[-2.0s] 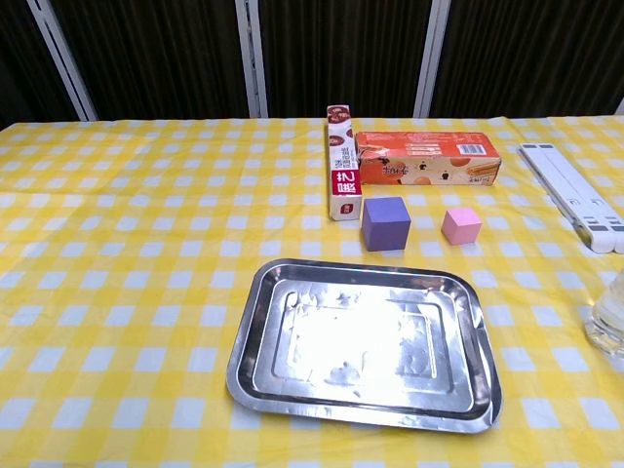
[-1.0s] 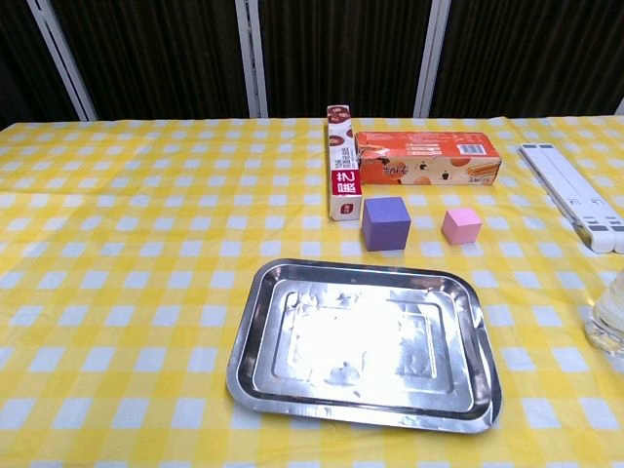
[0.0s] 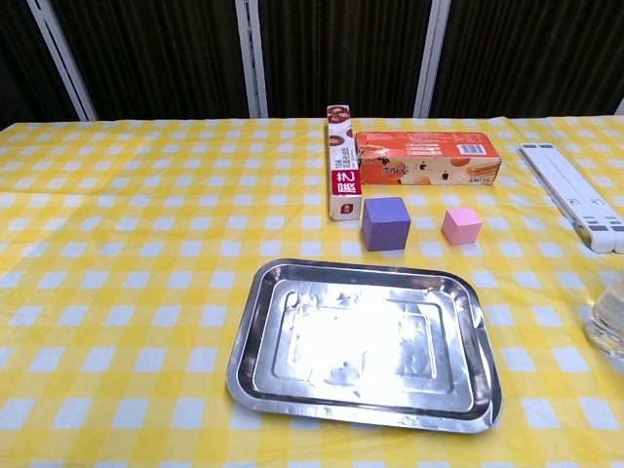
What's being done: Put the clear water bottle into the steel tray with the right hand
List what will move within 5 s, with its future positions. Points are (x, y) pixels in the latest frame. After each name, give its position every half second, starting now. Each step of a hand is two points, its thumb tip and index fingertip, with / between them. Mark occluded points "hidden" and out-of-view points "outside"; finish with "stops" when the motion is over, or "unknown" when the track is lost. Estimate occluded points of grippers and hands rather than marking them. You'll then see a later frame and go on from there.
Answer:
clear water bottle: (608, 318) (608, 314) (607, 309) (599, 273) (551, 174) (503, 154) (546, 39) (554, 146) (552, 161) (595, 41) (579, 173)
right robot hand: outside (612, 292)/(589, 254) (610, 276)/(595, 252) (595, 241)/(581, 224) (483, 209)/(470, 190) (430, 177)/(422, 167) outside (489, 147)/(477, 143) (494, 171)/(477, 161) outside (524, 213)/(506, 198)

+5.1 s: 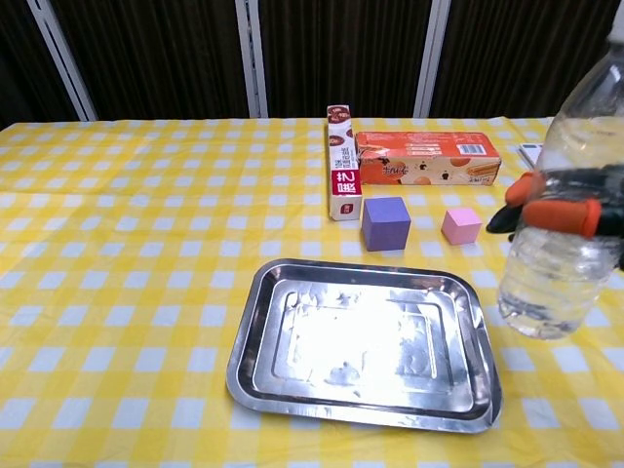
clear water bottle: (575, 200) (572, 212) hidden (523, 171) hidden hidden (560, 245) (423, 246) (408, 255) (399, 277) (391, 300)
right robot hand: (524, 213)/(506, 198) (523, 217)/(507, 202) outside (449, 210)/(438, 190) outside outside (522, 247)/(510, 226) (363, 279)/(365, 257) (350, 284)/(356, 262) (338, 316)/(344, 281) (325, 361)/(330, 303)

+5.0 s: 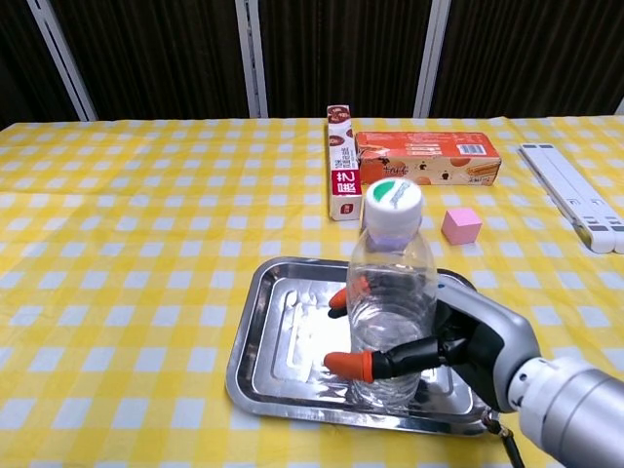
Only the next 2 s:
clear water bottle: (391, 300) (409, 292) (423, 299) (435, 299) (437, 299)
right robot hand: (325, 361)/(330, 303) (365, 336)/(368, 257) (461, 365)/(417, 270) (597, 337)/(547, 262) outside

